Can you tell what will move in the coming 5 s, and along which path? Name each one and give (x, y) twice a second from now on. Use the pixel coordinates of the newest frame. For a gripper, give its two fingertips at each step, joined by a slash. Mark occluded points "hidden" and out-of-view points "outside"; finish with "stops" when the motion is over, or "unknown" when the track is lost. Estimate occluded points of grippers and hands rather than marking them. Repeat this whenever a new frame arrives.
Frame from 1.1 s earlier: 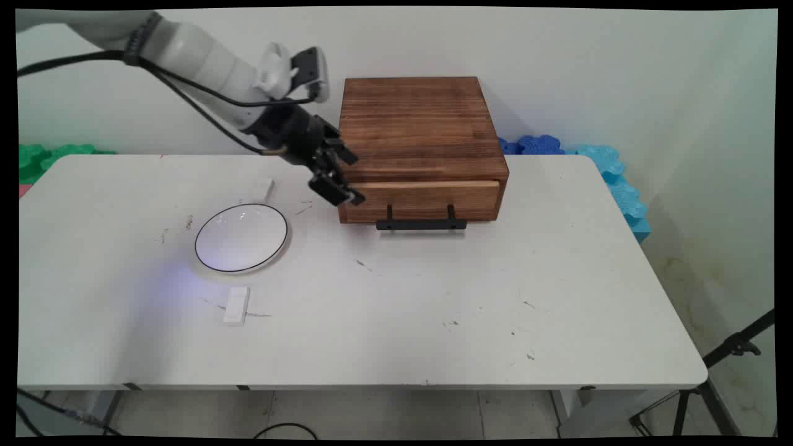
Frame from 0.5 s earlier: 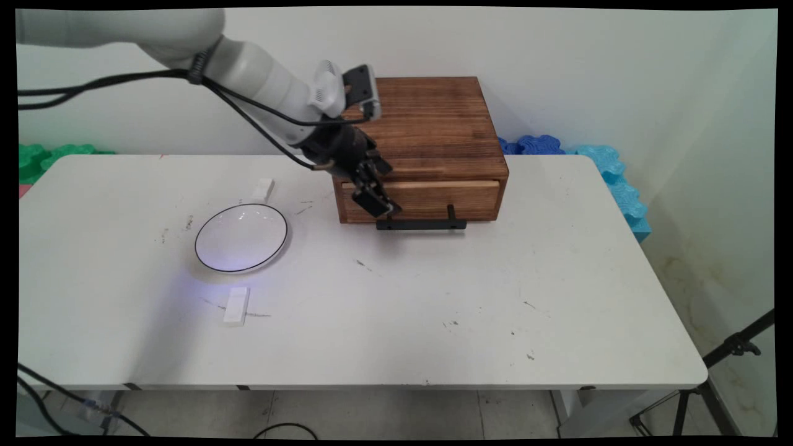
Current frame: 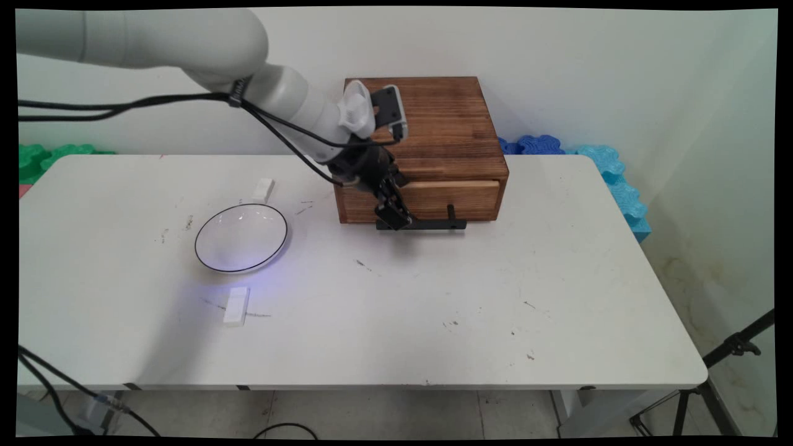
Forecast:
wooden drawer with black handle: (416, 159) (416, 159) (416, 159) (416, 159) (416, 159) (417, 160) (418, 162) (419, 168) (420, 177) (421, 187) (422, 197)
metal fork: hidden hidden hidden hidden hidden hidden hidden hidden (420, 199) (421, 207) (422, 218)
black robot gripper: (406, 182)/(413, 222) (415, 194)/(423, 233) (416, 202)/(425, 241) (418, 209)/(426, 248) (419, 217)/(428, 255) (418, 221)/(427, 260) (416, 226)/(426, 266) (415, 234)/(425, 274) (414, 246)/(424, 288) (414, 258)/(424, 303) (415, 271)/(424, 318)

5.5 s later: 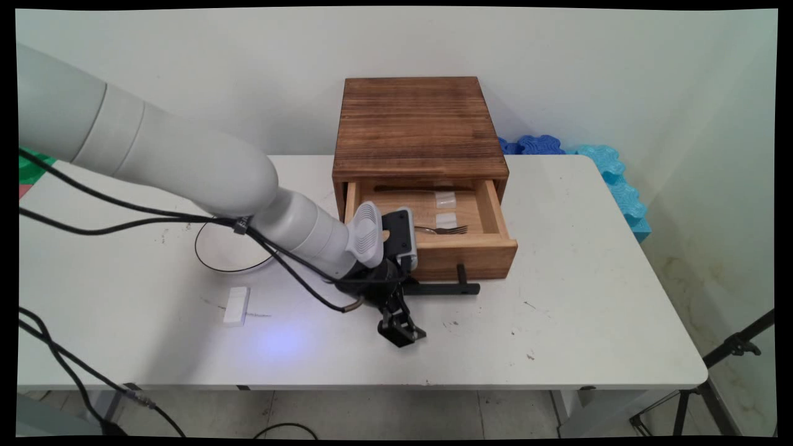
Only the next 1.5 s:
wooden drawer with black handle: (424, 207) (425, 218) (427, 229) (429, 237)
metal table knife: (424, 188) (424, 196) (425, 206) (426, 212)
metal fork: (423, 229) (424, 239) (426, 250) (428, 259)
black robot gripper: (415, 285)/(424, 334) (417, 298)/(425, 350) (418, 312)/(425, 367) (419, 322)/(425, 379)

